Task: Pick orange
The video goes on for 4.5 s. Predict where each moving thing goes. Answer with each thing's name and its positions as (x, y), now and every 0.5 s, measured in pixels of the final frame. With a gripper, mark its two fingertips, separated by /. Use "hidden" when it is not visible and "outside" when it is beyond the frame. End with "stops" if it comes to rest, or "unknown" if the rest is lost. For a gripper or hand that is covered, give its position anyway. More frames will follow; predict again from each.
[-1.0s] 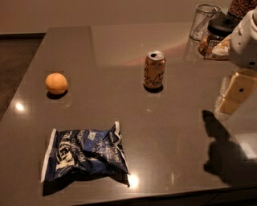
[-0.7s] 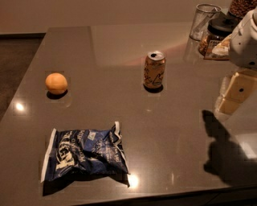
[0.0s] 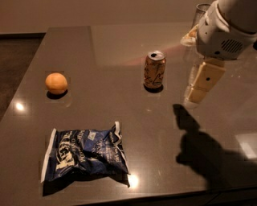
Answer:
orange: (56, 84) (56, 84) (56, 84) (56, 84) (56, 84) (56, 84) (56, 84) (55, 85) (53, 80) (52, 71)
robot gripper: (190, 106)/(182, 42) (154, 95)/(148, 36) (122, 90)/(121, 36) (95, 90)/(99, 40) (75, 95)/(82, 47) (62, 100)/(70, 53) (52, 104)/(61, 58) (52, 100)/(58, 70) (50, 91)/(55, 69) (49, 82)/(54, 60)

